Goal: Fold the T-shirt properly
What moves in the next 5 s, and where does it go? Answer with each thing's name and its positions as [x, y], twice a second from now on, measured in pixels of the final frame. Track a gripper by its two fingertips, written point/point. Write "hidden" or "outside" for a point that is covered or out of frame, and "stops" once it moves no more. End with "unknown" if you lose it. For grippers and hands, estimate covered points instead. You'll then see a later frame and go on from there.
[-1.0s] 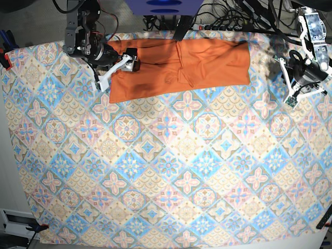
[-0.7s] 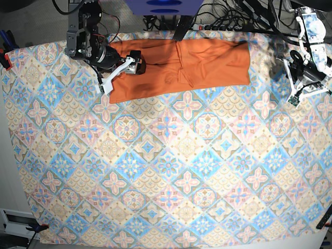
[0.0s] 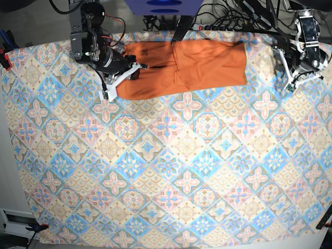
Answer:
orange T-shirt: [181, 68] [165, 80] [170, 79] [179, 78] [185, 78] [181, 78] [179, 78] [181, 79] stops
robot's left gripper: [291, 65]/[286, 62] [283, 69]/[278, 66] [256, 74]/[253, 71] [253, 74]/[250, 71] [242, 75]/[239, 72] [209, 82]/[206, 80] [210, 85]/[207, 82] [241, 82]/[238, 79] [242, 82]/[239, 80] [261, 55]/[258, 52] [227, 52]/[225, 49]
robot's right gripper: [135, 71]/[132, 71] [120, 93]/[117, 92] [139, 85]/[136, 84] [165, 79]/[161, 80] [183, 71]/[180, 73] [184, 70]/[182, 72] [185, 76]/[182, 78] [198, 82]/[191, 87] [201, 82]/[183, 92] [147, 110]/[142, 111] [143, 106]/[139, 107]

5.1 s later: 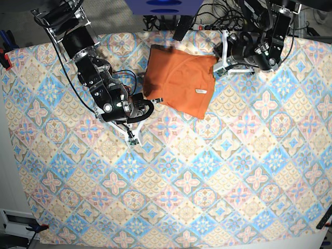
orange T-shirt: [180, 81] [178, 82] [176, 85] [178, 92] [181, 98] [177, 100] [173, 100] [170, 100] stops
robot's left gripper: [224, 48]/[222, 45] [220, 47]/[218, 45] [206, 56]/[204, 54] [205, 73]/[203, 71] [215, 96]/[213, 94] [199, 103]/[197, 100] [233, 111]/[231, 109] [264, 101]/[261, 99] [280, 63]/[277, 61] [256, 24]/[253, 22] [254, 1]/outside
robot's right gripper: [137, 104]/[132, 105] [129, 100]/[125, 100] [134, 95]/[130, 97] [138, 83]/[134, 85] [147, 78]/[143, 80] [148, 71]/[144, 72] [134, 93]/[130, 94] [100, 89]/[99, 89] [74, 60]/[73, 59] [52, 23]/[52, 23] [65, 8]/[64, 7]

